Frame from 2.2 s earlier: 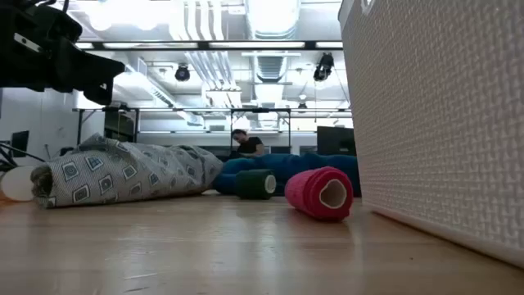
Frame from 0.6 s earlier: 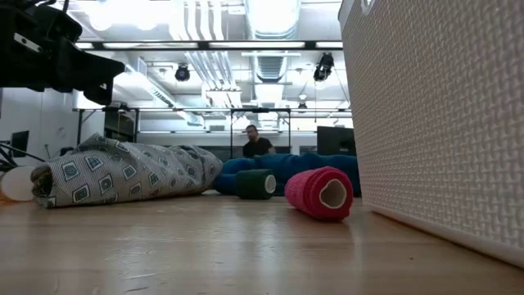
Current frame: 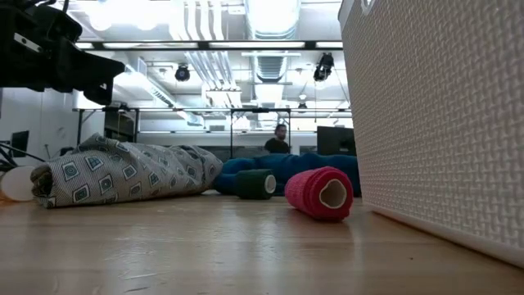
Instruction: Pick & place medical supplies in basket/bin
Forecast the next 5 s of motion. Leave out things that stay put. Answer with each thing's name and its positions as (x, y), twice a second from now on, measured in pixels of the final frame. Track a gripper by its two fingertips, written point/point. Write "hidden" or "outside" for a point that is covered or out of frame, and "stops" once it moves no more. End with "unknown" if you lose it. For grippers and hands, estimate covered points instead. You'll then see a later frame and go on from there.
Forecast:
robot's left gripper: (123, 69)/(123, 69) (128, 75)/(128, 75) (129, 76)/(129, 76) (122, 90)/(122, 90) (123, 86)/(121, 84) (124, 87)/(120, 82) (124, 87)/(120, 81) (123, 92)/(118, 87) (119, 103)/(114, 98) stops
robot's right gripper: (394, 122)/(408, 121) (394, 122)/(408, 121) (394, 122)/(408, 121) (394, 122)/(408, 121) (394, 122)/(408, 121) (394, 122)/(408, 121) (394, 122)/(408, 121) (394, 122)/(408, 121) (395, 126)/(407, 117) (399, 76)/(409, 85) (378, 55)/(387, 69)

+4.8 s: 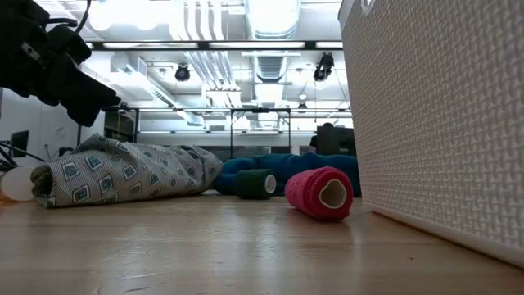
robot's right gripper: (399, 46)/(406, 61) (347, 64)/(356, 79) (308, 76)/(319, 93) (313, 109)/(326, 123) (324, 113)/(337, 125) (357, 112)/(337, 115) (367, 127)/(343, 130) (378, 147)/(350, 149) (387, 154)/(358, 160) (394, 185)/(364, 186) (388, 204)/(361, 200)

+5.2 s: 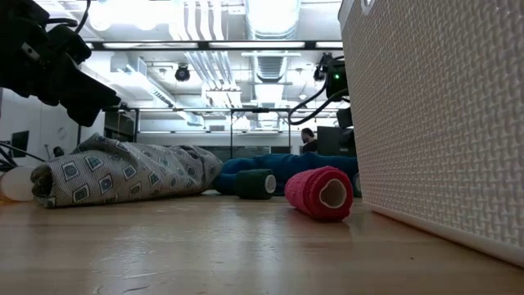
green bandage roll: (366, 184) (366, 184) (366, 184) (365, 177) (364, 170) (365, 174) (367, 179) (368, 184) stops
robot's right gripper: (387, 206)/(362, 201) (386, 208)/(368, 204) (383, 207)/(370, 204) (377, 193)/(365, 190) (381, 193)/(368, 190) (385, 201)/(372, 198) (389, 208)/(376, 205) (387, 208)/(372, 205) (388, 208)/(371, 204) (391, 181)/(373, 178) (370, 143)/(370, 149)

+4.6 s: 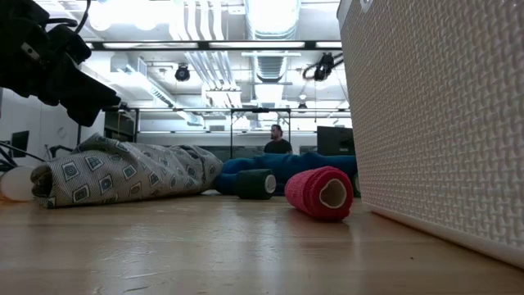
green bandage roll: (367, 184) (367, 184) (367, 184) (367, 184) (367, 184) (367, 184) (368, 184) (368, 184) (368, 184) (355, 161) (345, 115)
robot's right gripper: (390, 171)/(372, 169) (362, 135)/(369, 144) (352, 143)/(372, 150) (347, 157)/(371, 164) (352, 181)/(376, 185) (351, 194)/(376, 198) (354, 201)/(378, 205) (359, 203)/(377, 206) (357, 203)/(372, 206) (359, 171)/(369, 175) (339, 131)/(345, 136)

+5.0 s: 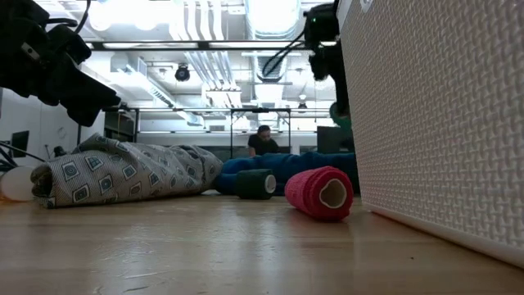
robot's right gripper: (339, 131)/(345, 136) (369, 127)/(374, 130) (391, 129)/(401, 131) (402, 144)/(419, 145) (416, 156)/(436, 157) (417, 171)/(438, 172) (417, 174)/(437, 174) (416, 175)/(437, 175) (414, 177)/(434, 177) (416, 185)/(436, 185) (415, 185)/(436, 185)

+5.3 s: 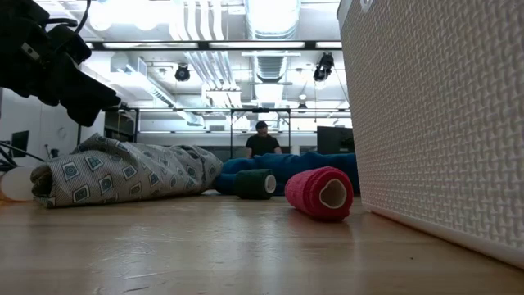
robot's right gripper: (414, 185)/(437, 185) (413, 185)/(437, 185) (405, 171)/(428, 174) (394, 136)/(415, 144) (362, 94)/(373, 110) (340, 78)/(345, 99) (291, 98)/(299, 117) (263, 123)/(275, 138) (246, 155)/(264, 166) (249, 174)/(267, 179) (246, 200)/(264, 201)

